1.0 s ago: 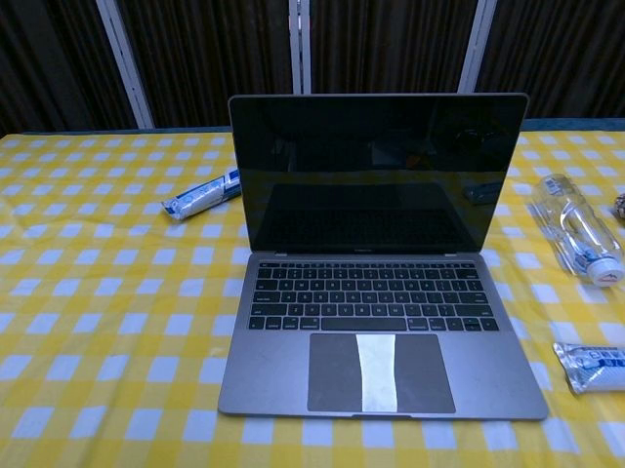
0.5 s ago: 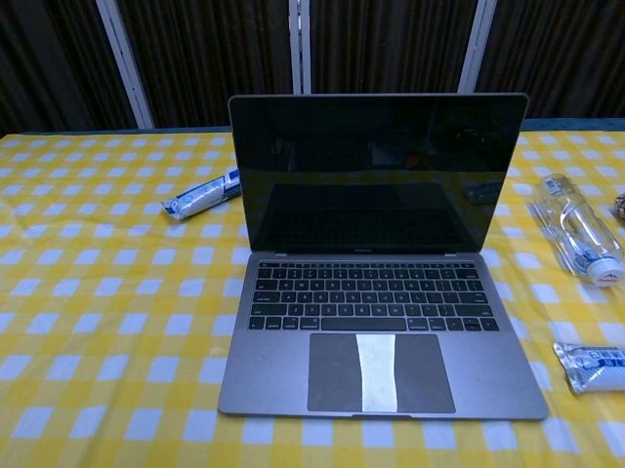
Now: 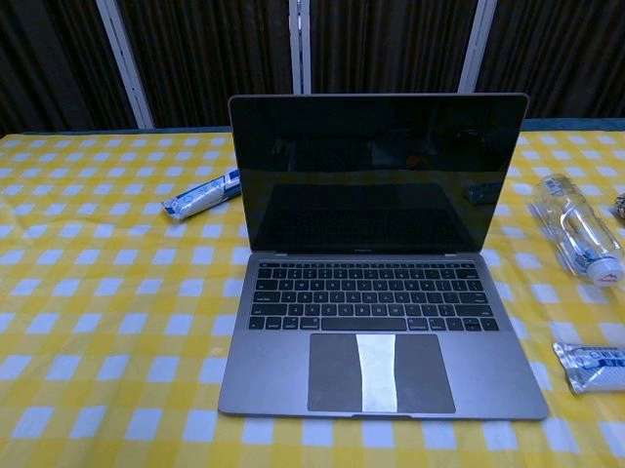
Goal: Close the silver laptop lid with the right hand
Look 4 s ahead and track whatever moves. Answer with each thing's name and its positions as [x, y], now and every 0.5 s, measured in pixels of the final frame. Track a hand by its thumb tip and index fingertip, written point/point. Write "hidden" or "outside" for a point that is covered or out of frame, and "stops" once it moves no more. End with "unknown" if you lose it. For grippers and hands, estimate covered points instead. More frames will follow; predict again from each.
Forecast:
silver laptop: [379, 257] [379, 257] [378, 259] [376, 276] [377, 326] [377, 337] stops
five-fingered robot hand: outside [531, 31]/[441, 50] [480, 62]/[403, 80] [460, 91]/[373, 115] [467, 174]/[361, 200] [480, 276]/[376, 302] [498, 320]/[409, 355] [510, 301]/[419, 319] [544, 175]/[437, 125]

